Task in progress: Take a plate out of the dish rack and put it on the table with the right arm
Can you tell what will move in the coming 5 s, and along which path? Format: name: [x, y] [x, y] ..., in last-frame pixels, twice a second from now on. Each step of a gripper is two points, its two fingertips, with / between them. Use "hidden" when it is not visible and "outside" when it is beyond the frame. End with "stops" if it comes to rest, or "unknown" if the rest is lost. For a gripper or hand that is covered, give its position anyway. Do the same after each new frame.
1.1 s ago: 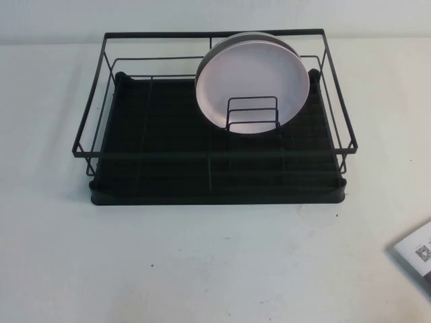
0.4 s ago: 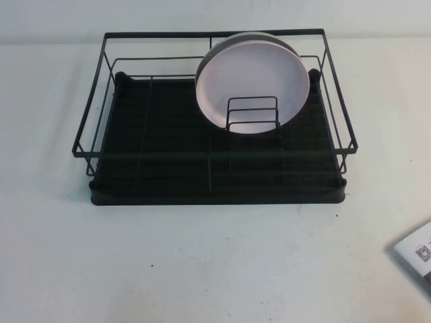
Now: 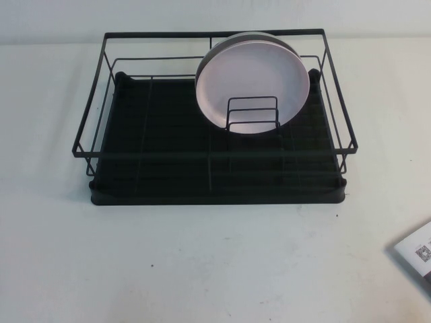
pink plate: [253, 87] [253, 87] [253, 87] [253, 87] [253, 87] [253, 87] [253, 87] [253, 82] [253, 50] [264, 30] [267, 164]
robot's right gripper: outside outside outside outside [336, 43]/[336, 43] [270, 48]/[278, 31] [264, 57]/[271, 40] [265, 68]/[271, 54] [271, 12]/[273, 6] outside [299, 144]/[306, 141]

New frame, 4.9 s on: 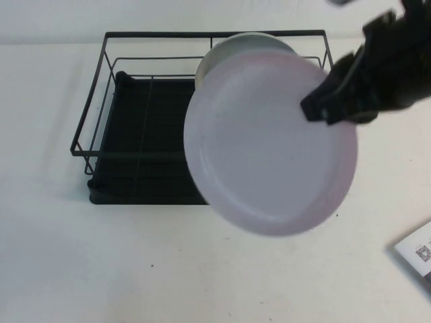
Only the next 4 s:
pink plate: [271, 143] [251, 249] [236, 244] [240, 253] stops
robot's right gripper: [308, 107]/[314, 104] [288, 231]/[294, 231] [279, 237]/[285, 238] [281, 242]/[303, 241] [324, 226]/[336, 224] [386, 251]/[386, 251] outside outside outside

